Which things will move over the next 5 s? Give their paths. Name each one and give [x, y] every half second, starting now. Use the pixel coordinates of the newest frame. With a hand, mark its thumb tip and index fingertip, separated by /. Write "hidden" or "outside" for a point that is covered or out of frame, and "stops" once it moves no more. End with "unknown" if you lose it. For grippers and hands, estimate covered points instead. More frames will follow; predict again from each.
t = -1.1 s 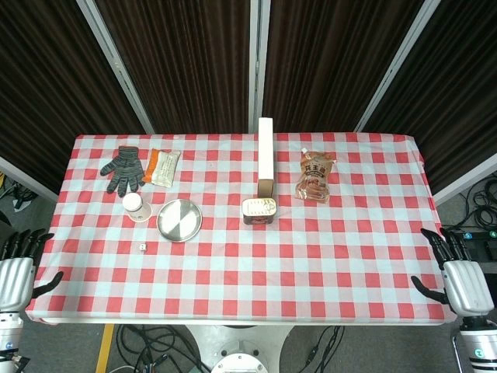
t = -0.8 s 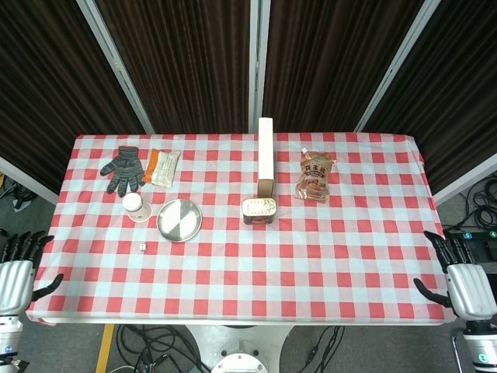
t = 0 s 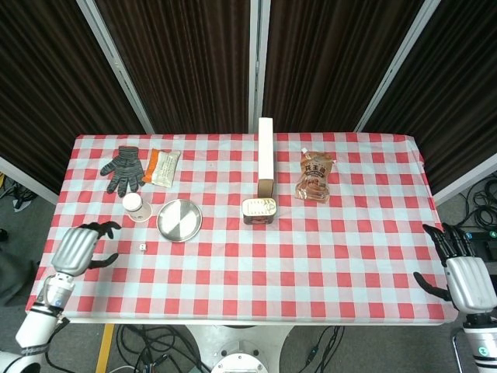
small white die: [143, 247] [143, 247] [143, 247] [153, 242] [171, 232] [179, 223] [180, 218] [180, 218] [180, 218] [180, 218] hidden
white paper cup: [137, 207] [137, 207] [137, 207] [137, 207] [137, 207] [137, 207] [137, 207] [136, 207] [136, 207] [151, 203] [177, 213]
left hand: [117, 254]/[120, 228] [151, 256]/[153, 237] [144, 252]/[145, 242] [153, 247]/[154, 238] [170, 237]/[173, 226] [158, 230]/[158, 212] [133, 226]/[126, 202] [134, 221]/[126, 195] [137, 214]/[130, 194] [151, 209]/[145, 188] [177, 219]/[175, 198]

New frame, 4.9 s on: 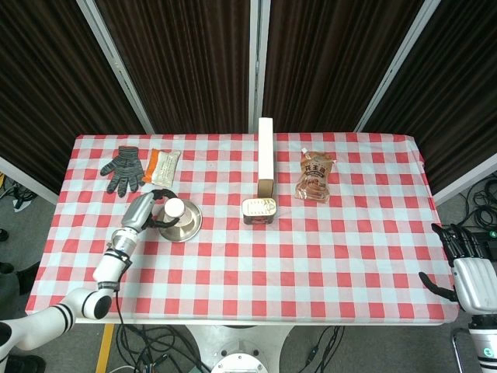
white paper cup: [178, 213] [172, 212] [181, 219] [170, 211] [175, 213] [170, 213] [166, 209] [169, 210] [167, 209] [158, 207] [139, 210]
left hand: [178, 219]/[176, 198] [172, 218]/[171, 199] [186, 228]/[185, 207] [171, 218]/[169, 198] [175, 218]/[172, 199] [174, 220]/[172, 200] [167, 214]/[163, 195] [169, 215]/[165, 196] [168, 215]/[165, 195] [159, 213]/[155, 193] [140, 215]/[133, 196]
right hand: [420, 273]/[433, 224] [419, 273]/[430, 225] [420, 275]/[432, 226] [419, 276]/[430, 227] [419, 274]/[430, 226] [416, 276]/[427, 227] [415, 275]/[425, 226] stops

